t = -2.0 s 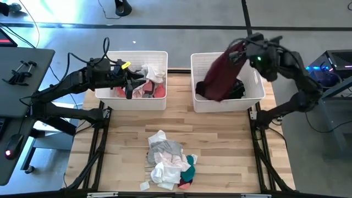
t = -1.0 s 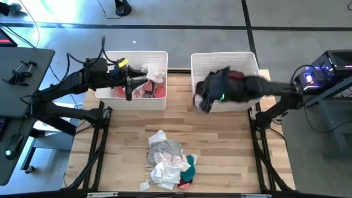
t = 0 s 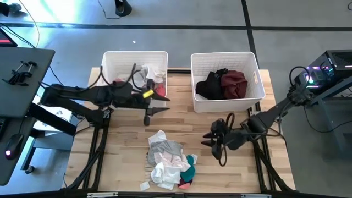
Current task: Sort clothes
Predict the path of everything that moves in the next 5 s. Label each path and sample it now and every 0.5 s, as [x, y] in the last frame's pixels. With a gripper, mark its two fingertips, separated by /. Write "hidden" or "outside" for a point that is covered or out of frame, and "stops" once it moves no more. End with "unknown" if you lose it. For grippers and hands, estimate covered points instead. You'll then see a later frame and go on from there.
gray garment: [164, 150] [164, 150] [164, 150] [164, 150] [164, 150] [164, 150] [173, 129] [169, 94] [158, 65] [146, 64] [138, 80]
robot's left gripper: [170, 100]/[170, 108] [175, 94]/[175, 101] [165, 117]/[166, 122] [157, 134]/[157, 138] [163, 138]/[163, 146] [165, 145]/[165, 146] [172, 130]/[172, 130] [164, 79]/[164, 79] [155, 54]/[155, 54] [142, 55]/[142, 55] [132, 65]/[134, 66]
robot's right gripper: [202, 143]/[203, 138] [191, 129]/[193, 124] [194, 132]/[196, 127] [195, 132]/[196, 127] [195, 132]/[197, 128] [197, 134]/[198, 129] [197, 132]/[199, 127] stops

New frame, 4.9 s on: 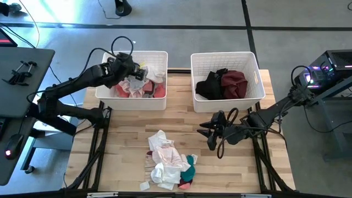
gray garment: [138, 79] [137, 86] stops
small white cloth: [158, 140] [158, 140] [158, 140] [158, 140] [158, 140] [158, 140] [158, 140] [166, 137] [165, 109] [162, 74] [148, 81]
robot's left gripper: [133, 63]/[134, 63] [136, 70]/[141, 73] [138, 74]/[146, 77] [148, 75]/[153, 81] [152, 91]/[154, 98] [149, 145]/[149, 150] [151, 136]/[154, 140] [157, 136]/[157, 136] [169, 121]/[169, 121] [163, 72]/[163, 72] [134, 71]/[134, 71]
robot's right gripper: [198, 130]/[200, 126] [197, 128]/[200, 124] [197, 128]/[200, 124] [197, 128]/[200, 123] [197, 128]/[200, 124] [197, 125]/[199, 121] [196, 126]/[199, 121] [197, 126]/[199, 122] [204, 126]/[206, 121] [212, 116]/[214, 111] [209, 119]/[211, 115]

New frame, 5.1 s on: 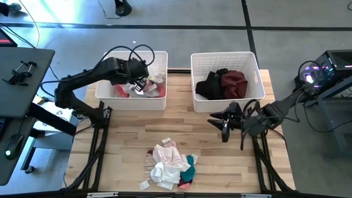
pale pink garment: [170, 158] [170, 158] [170, 158] [170, 158] [166, 153] [163, 148] [162, 143] [161, 137] [159, 130] [152, 110] [145, 86]
teal cloth: [188, 168] [188, 168] [188, 168] [188, 168] hidden hidden hidden [177, 146] stops
maroon and pink sock: [184, 178] [184, 178] [184, 178] [184, 178] hidden hidden hidden [172, 151] stops
white sock with tag: [164, 175] [164, 175] [164, 175] [164, 175] [159, 169] [154, 164] [153, 159] [153, 154] stops
dusty pink cloth: [167, 149] [167, 149] [167, 149] [167, 149] [163, 145] [159, 141] [156, 136] [154, 132] stops
beige striped sock: [150, 164] [150, 164] [150, 164] [150, 164] [146, 160] [142, 155] [140, 153] [138, 150] stops
robot's left gripper: [131, 73]/[132, 74] [138, 78]/[143, 83] [155, 102]/[157, 108] [149, 138]/[149, 144] [153, 153]/[152, 159] [145, 135]/[145, 141] [147, 132]/[146, 138] [148, 135]/[147, 138] [151, 130]/[151, 130] [141, 75]/[141, 75] [130, 65]/[131, 67]
robot's right gripper: [208, 120]/[210, 115] [202, 130]/[204, 125] [189, 163]/[188, 157] [181, 159]/[183, 156] [181, 184]/[182, 179] [167, 156]/[170, 153] [172, 145]/[175, 142] [174, 142]/[178, 138] [180, 124]/[185, 120] stops

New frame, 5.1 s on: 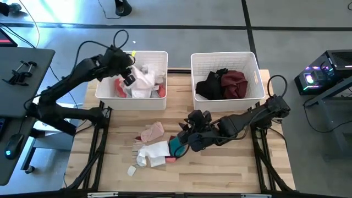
teal cloth: [177, 146] [177, 145] [178, 144] [175, 139] [159, 119] [152, 111] [151, 111] [145, 103] [143, 91] [144, 83] [146, 81]
robot's left gripper: [129, 64]/[131, 68] [132, 77]/[135, 82] [126, 83]/[128, 88] [128, 85]/[129, 91] [139, 87]/[138, 95] [154, 106]/[151, 114] [157, 111]/[156, 115] [149, 107]/[149, 107] [145, 85]/[145, 85] [147, 79]/[147, 79] [143, 73]/[147, 77]
robot's right gripper: [180, 123]/[184, 120] [176, 145]/[179, 141] [179, 156]/[181, 152] [174, 145]/[175, 145] [158, 121]/[158, 121] [150, 108]/[150, 108] [148, 110]/[149, 109] [165, 116]/[169, 111] [172, 125]/[176, 120] stops

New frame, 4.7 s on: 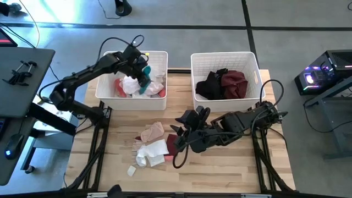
robot's left gripper: [146, 78]/[148, 79] [140, 67]/[144, 72] [130, 67]/[132, 75] [130, 89]/[129, 96] [136, 109]/[135, 114] [139, 132]/[137, 136] [138, 139]/[136, 143] [134, 141]/[133, 144] [134, 141]/[133, 145] [135, 141]/[134, 145] [137, 141]/[136, 145]
robot's right gripper: [172, 125]/[176, 120] [173, 122]/[177, 117] [172, 119]/[176, 114] [167, 139]/[170, 133] [173, 150]/[176, 145] [171, 156]/[174, 151] [149, 150]/[151, 146] [164, 151]/[165, 147] [170, 164]/[172, 161] [165, 157]/[167, 152] [168, 159]/[169, 152]

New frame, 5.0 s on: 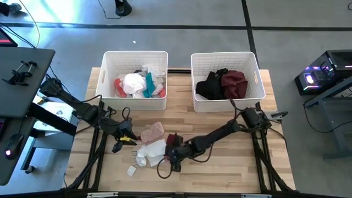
maroon and pink sock: [173, 146] [173, 147] [179, 129] [186, 111] [192, 92] [216, 90] [229, 90] [223, 95] [219, 97] stops
robot's left gripper: [137, 141]/[136, 145] [139, 141]/[138, 145] [142, 140]/[140, 145] [148, 133]/[145, 140] [150, 129]/[148, 137] [150, 127]/[149, 135] [151, 118]/[151, 125] [152, 114]/[151, 122] [160, 113]/[160, 121] [168, 127]/[168, 134] [166, 135]/[167, 139]
robot's right gripper: [168, 159]/[169, 152] [167, 156]/[167, 155] [165, 151]/[165, 150] [152, 137]/[152, 137] [195, 91]/[195, 91] [224, 69]/[224, 69] [220, 78]/[227, 75] [207, 90]/[212, 86] [195, 132]/[196, 127] [185, 144]/[186, 137] [181, 137]/[183, 131]

